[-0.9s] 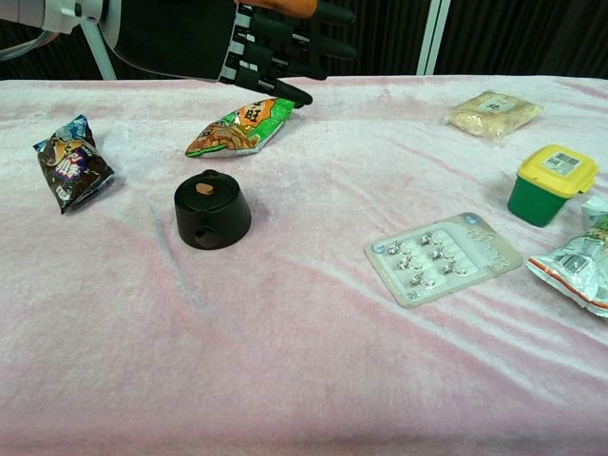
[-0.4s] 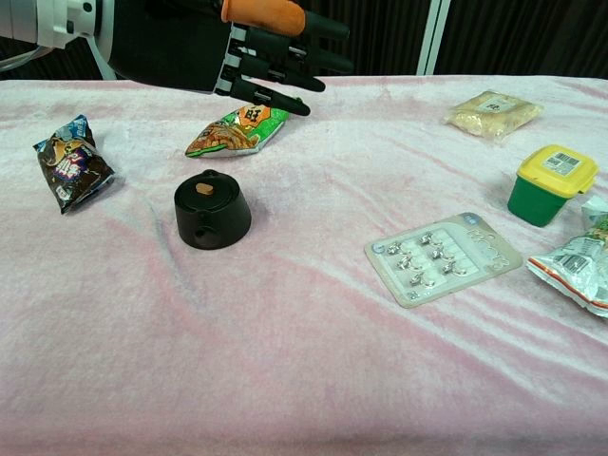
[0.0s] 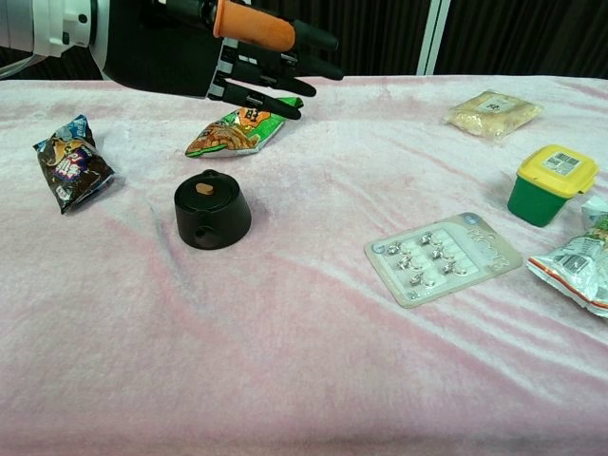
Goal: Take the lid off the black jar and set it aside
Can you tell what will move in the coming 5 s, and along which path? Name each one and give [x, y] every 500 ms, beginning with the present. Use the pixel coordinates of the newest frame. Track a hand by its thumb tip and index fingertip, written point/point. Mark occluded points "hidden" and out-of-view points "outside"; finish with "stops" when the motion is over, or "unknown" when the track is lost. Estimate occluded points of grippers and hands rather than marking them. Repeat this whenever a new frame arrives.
black round lid with wooden knob: [207, 193] [207, 193] [207, 193] [207, 193] [207, 193] [214, 191] [218, 190] [219, 189] [230, 152] [141, 192] [89, 227]
black ceramic jar: [213, 211] [213, 211] [213, 211] [213, 211] [213, 211] [219, 209] [221, 208] stops
robot hand with orange thumb: [294, 38]/[337, 45] [277, 71]/[315, 69] [225, 142]/[253, 119] [207, 171]/[230, 151] [197, 195]/[212, 177] [206, 192]/[214, 180] [215, 188]/[219, 181] [216, 187]/[220, 180] [226, 145]/[232, 140] [136, 185]/[145, 178] [83, 221]/[93, 214]

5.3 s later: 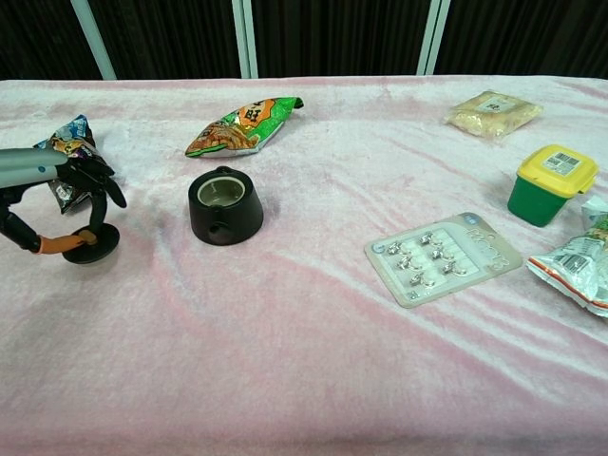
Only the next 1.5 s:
black round lid with wooden knob: [90, 244] [127, 266] stops
robot hand with orange thumb: [85, 239]/[93, 232] [121, 261]/[129, 254] [115, 247]/[170, 200] outside

